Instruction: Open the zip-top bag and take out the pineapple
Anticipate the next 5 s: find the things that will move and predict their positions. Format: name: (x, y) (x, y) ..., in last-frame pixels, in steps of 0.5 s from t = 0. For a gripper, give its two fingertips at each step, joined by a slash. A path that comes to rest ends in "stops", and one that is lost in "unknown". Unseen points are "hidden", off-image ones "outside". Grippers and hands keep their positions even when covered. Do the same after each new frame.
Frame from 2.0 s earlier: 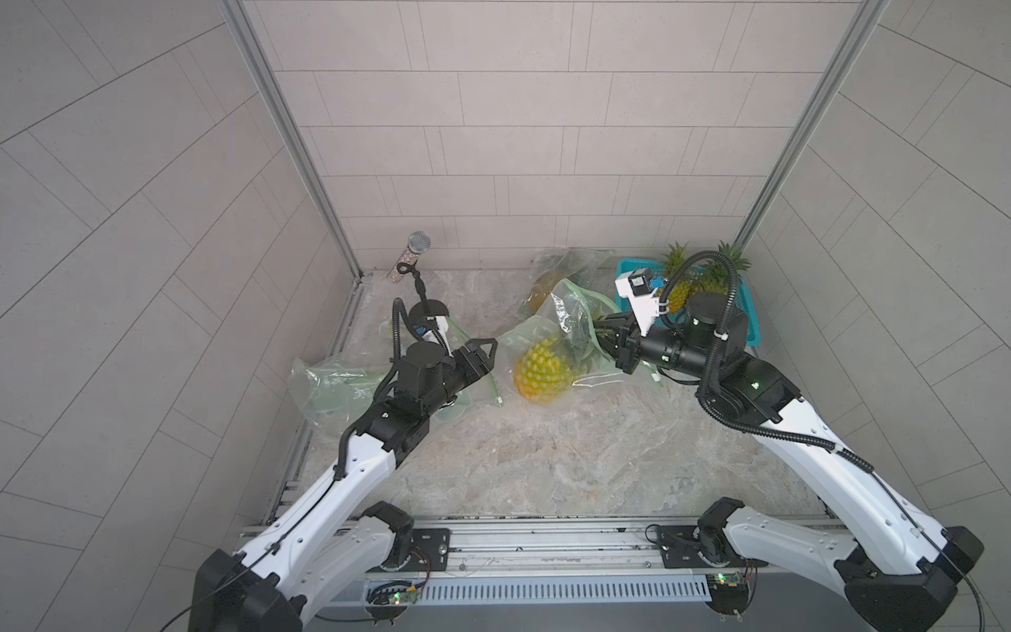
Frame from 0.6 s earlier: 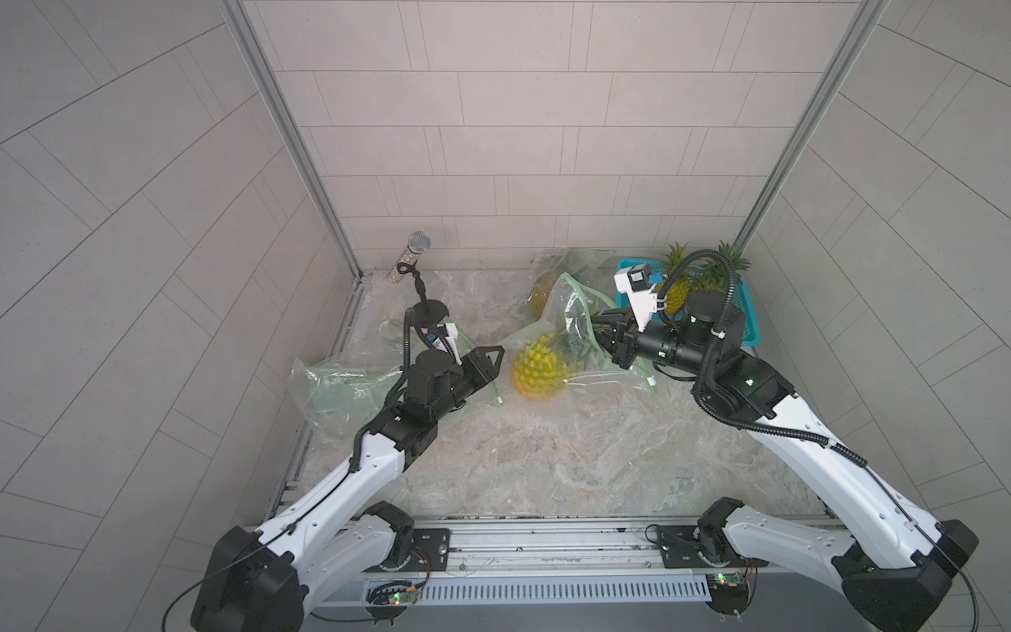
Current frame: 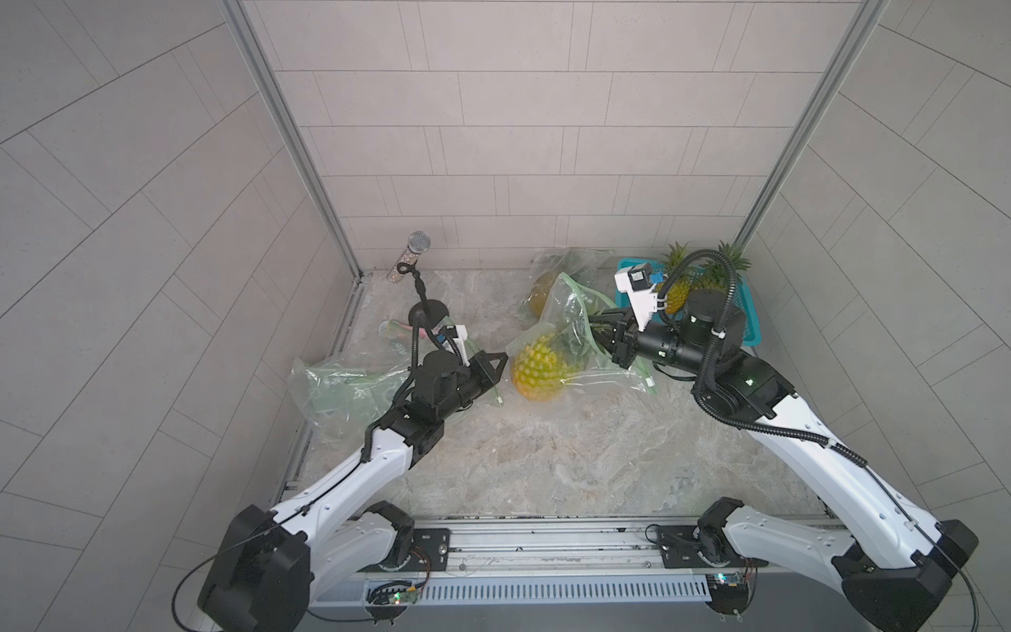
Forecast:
bright yellow pineapple: (551, 359) (556, 354) (564, 351) (572, 351) (578, 351) (582, 353) (587, 354) (592, 354) (597, 354) (605, 354) (622, 348)
clear zip-top bag with green zipper: (564, 340) (550, 348) (546, 358) (542, 363) (535, 368) (529, 373) (525, 375) stops
left gripper: (509, 355)/(506, 359) (483, 365)/(480, 371) (474, 378)/(472, 384) (469, 381)/(467, 387) (462, 383)/(461, 389) (457, 384)/(457, 390) (454, 384)/(454, 390) stops
right gripper: (586, 316)/(588, 324) (583, 316)/(584, 322) (600, 316)/(602, 322) (610, 316)/(611, 322) (615, 316)/(616, 322) (619, 317)/(621, 324) (623, 319)/(625, 326) (629, 320)/(631, 326) (635, 321)/(637, 327) (643, 322)/(645, 329) (659, 319)/(660, 325)

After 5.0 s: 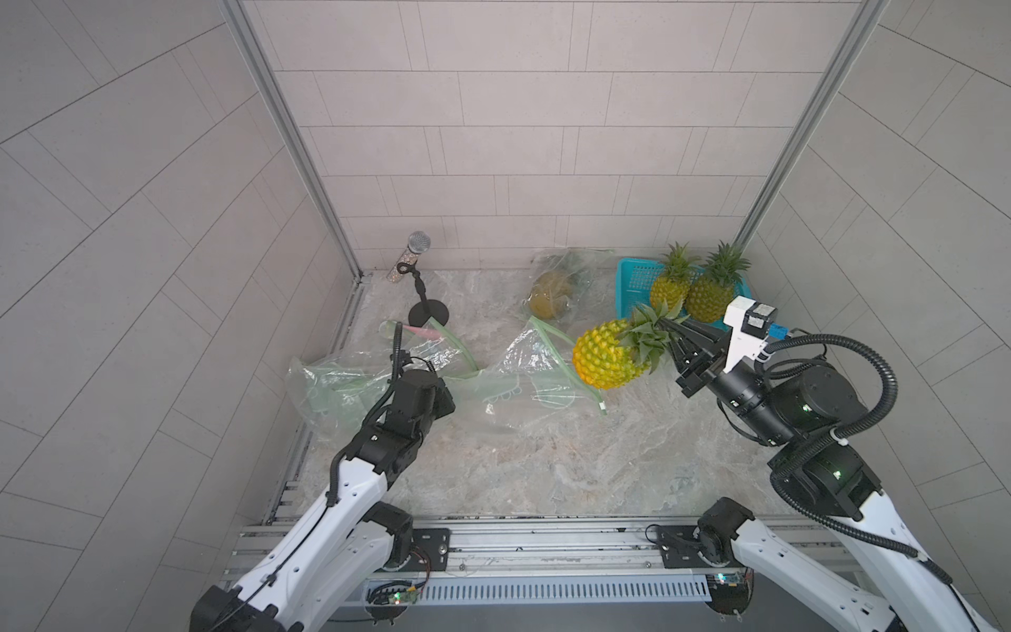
bright yellow pineapple: (622, 348) (651, 353) (679, 359) (682, 338) (682, 318) (677, 307) (683, 303) (694, 295) (698, 295) (697, 300) (695, 306)
clear zip-top bag with green zipper: (520, 378) (532, 381) (545, 384) (581, 404) (616, 421) (650, 419) (679, 410) (693, 412) stops
left gripper: (447, 384)/(447, 390) (463, 367)/(462, 372) (479, 349)/(477, 354) (511, 364)/(510, 370) (544, 376)/(543, 383) (581, 376)/(581, 382) (612, 367)/(614, 374) (612, 360)/(626, 364) (581, 362)/(598, 365) (528, 371)/(544, 374) (498, 378)/(514, 381)
right gripper: (659, 319)/(660, 325) (675, 322)/(676, 329) (692, 324)/(692, 332) (699, 299)/(699, 308) (703, 276)/(704, 286) (700, 262)/(702, 271) (710, 258)/(711, 268) (721, 253)/(721, 263) (722, 256)/(721, 266) (716, 265)/(715, 276) (705, 281)/(703, 292)

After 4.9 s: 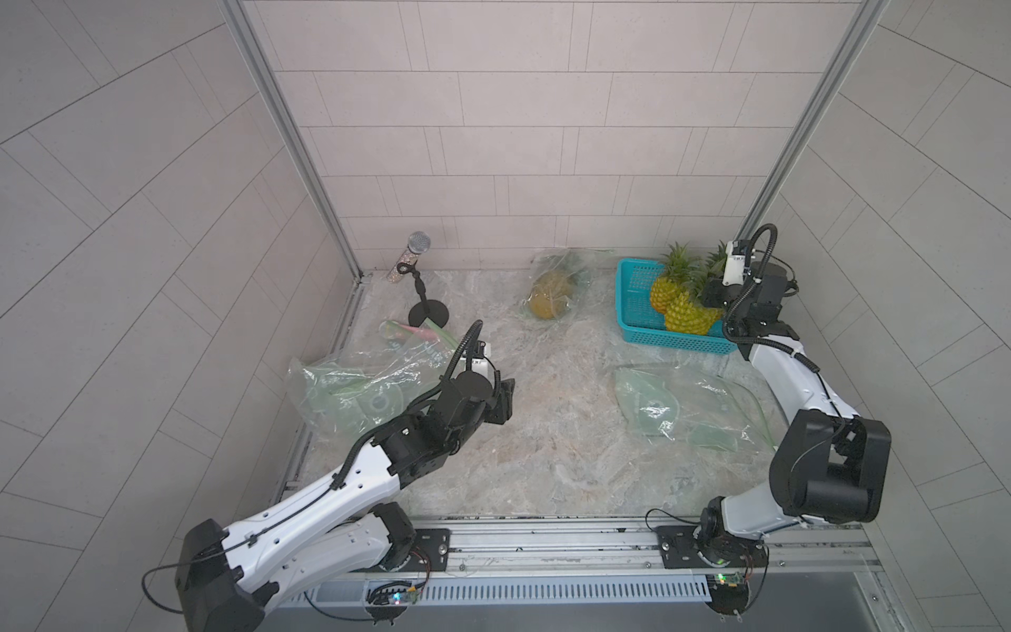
brownish yellow pineapple: (556, 289) (556, 289) (556, 289) (556, 289) (556, 289) (556, 289) (557, 289) (551, 297) (538, 328) (537, 376) (537, 394)
clear zip-top bag with green zipper: (566, 284) (566, 284) (566, 284) (566, 284) (566, 284) (566, 284) (566, 284) (557, 291) (541, 320) (537, 368) (539, 386)
left gripper: (499, 378)/(515, 381) (494, 381)/(510, 384) (491, 381)/(507, 384) (502, 358)/(514, 363) (512, 335)/(522, 341) (521, 315)/(528, 323) (529, 300)/(534, 310) (530, 302)/(533, 312) (528, 342)/(532, 350) (539, 396)/(543, 403) (529, 418)/(535, 424)
right gripper: (706, 280)/(705, 291) (700, 288)/(698, 299) (695, 295)/(695, 307) (690, 308)/(694, 319) (684, 321)/(694, 331) (677, 332)/(690, 340) (668, 340)/(681, 346) (659, 344)/(672, 349) (645, 346)/(657, 350) (611, 349)/(622, 350) (562, 343)/(571, 339)

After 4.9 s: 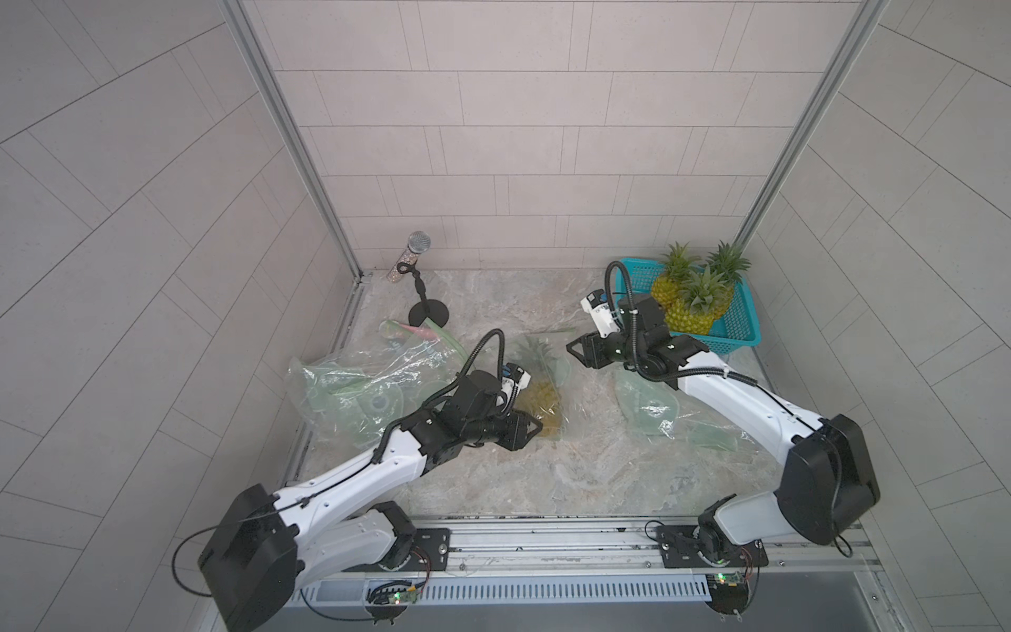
brownish yellow pineapple: (537, 393) (537, 395) (541, 396) (545, 397) (548, 398) (548, 398) (548, 397) (553, 386) (558, 378) stops
clear zip-top bag with green zipper: (539, 386) (539, 387) (541, 388) (543, 388) (545, 389) (545, 389) (546, 384) (549, 369) (553, 363) stops
left gripper: (539, 420)/(543, 427) (488, 408)/(502, 412) (490, 392)/(503, 397) (493, 376)/(505, 382) (495, 361)/(506, 367) (495, 350)/(507, 357) (491, 348)/(504, 355) (492, 342)/(504, 348) (493, 333)/(500, 337) (496, 326)/(497, 330) (502, 322)/(502, 325)
right gripper: (566, 346)/(575, 343) (547, 333)/(554, 322) (552, 329)/(560, 320) (557, 324)/(566, 317) (559, 322)/(568, 315) (551, 334)/(559, 323) (556, 341)/(560, 337) (560, 333)/(562, 332) stops

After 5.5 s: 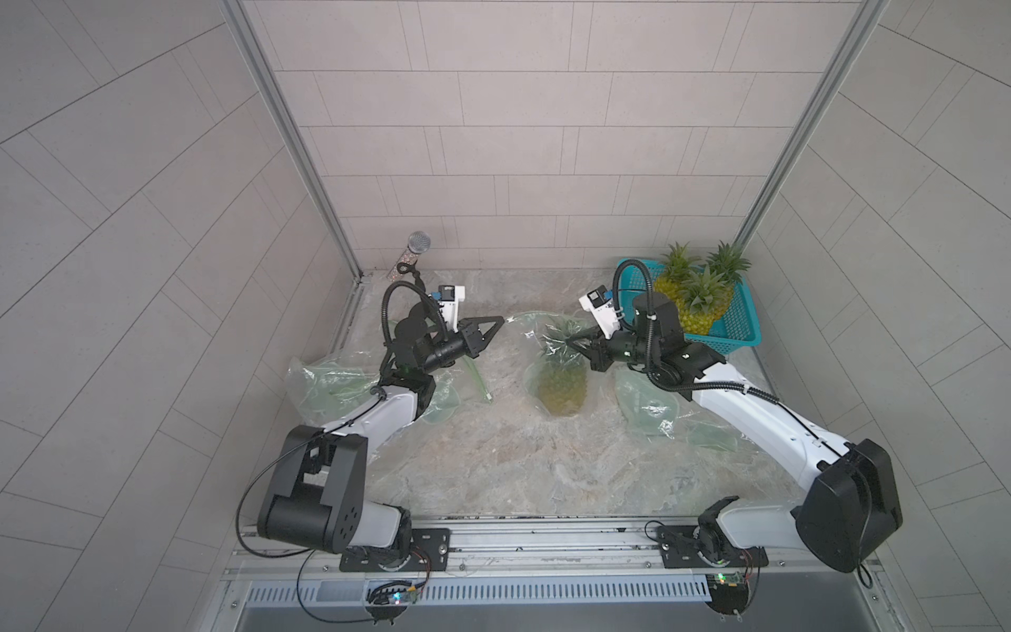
clear zip-top bag with green zipper: (558, 363) (556, 363) (561, 370) (561, 373) (561, 377) (563, 379) (564, 381) (564, 382) (563, 382) stops
left gripper: (504, 318)/(504, 321) (498, 322)/(498, 325) (509, 324)/(509, 327) (509, 332)/(509, 335) (510, 340)/(510, 343) (491, 344)/(505, 361) (492, 340)/(507, 362) (504, 342)/(513, 357) (513, 347)/(516, 354) (516, 352)/(517, 356) (517, 355)/(517, 359)
right gripper: (564, 340)/(566, 338) (567, 338)/(569, 335) (570, 327)/(583, 311) (565, 331)/(573, 321) (560, 336)/(563, 331) (563, 342)/(565, 338) (564, 348)/(566, 345) (563, 351)/(565, 348) (559, 352)/(561, 343) (543, 358)/(543, 339) (523, 366)/(521, 342)

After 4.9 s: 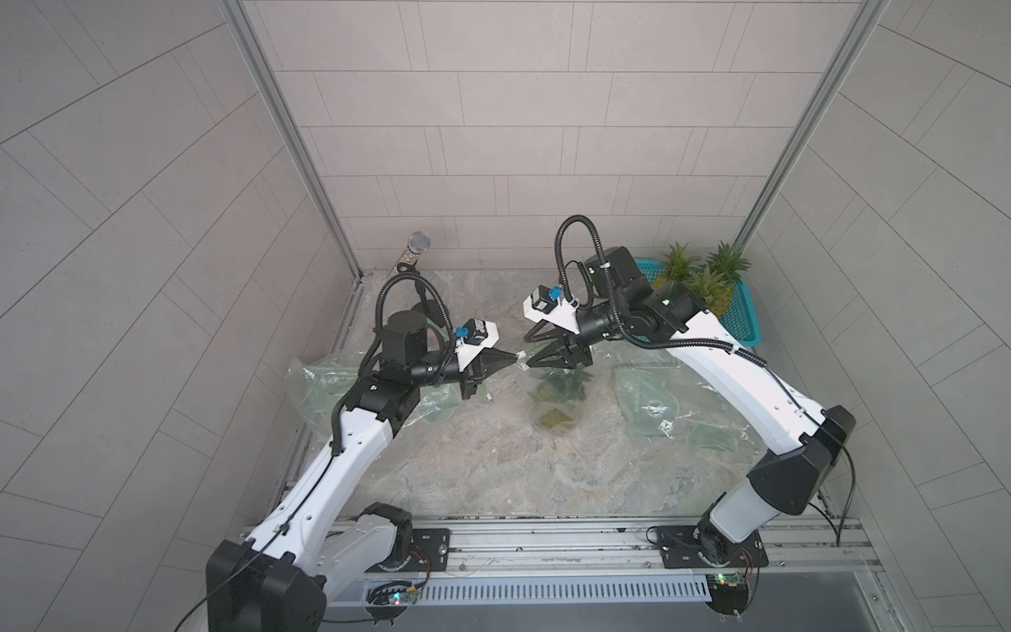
brownish yellow pineapple: (558, 397) (558, 397) (558, 397) (557, 397) (553, 397) (548, 397) (543, 398) stops
left gripper: (517, 355)/(517, 359) (517, 355)/(517, 359) (516, 355)/(516, 359) (512, 354)/(512, 357) (504, 348)/(504, 351) (496, 342)/(496, 345) (490, 338)/(490, 341) (485, 336)/(485, 339) (483, 335)/(483, 338) (493, 337)/(493, 340) (501, 340)/(501, 344)
right gripper: (526, 363)/(525, 338) (516, 370)/(513, 350) (515, 364)/(512, 355) (518, 356)/(517, 353) (535, 345)/(535, 342) (555, 342)/(555, 338) (574, 342)/(574, 339) (589, 346)/(589, 343) stops

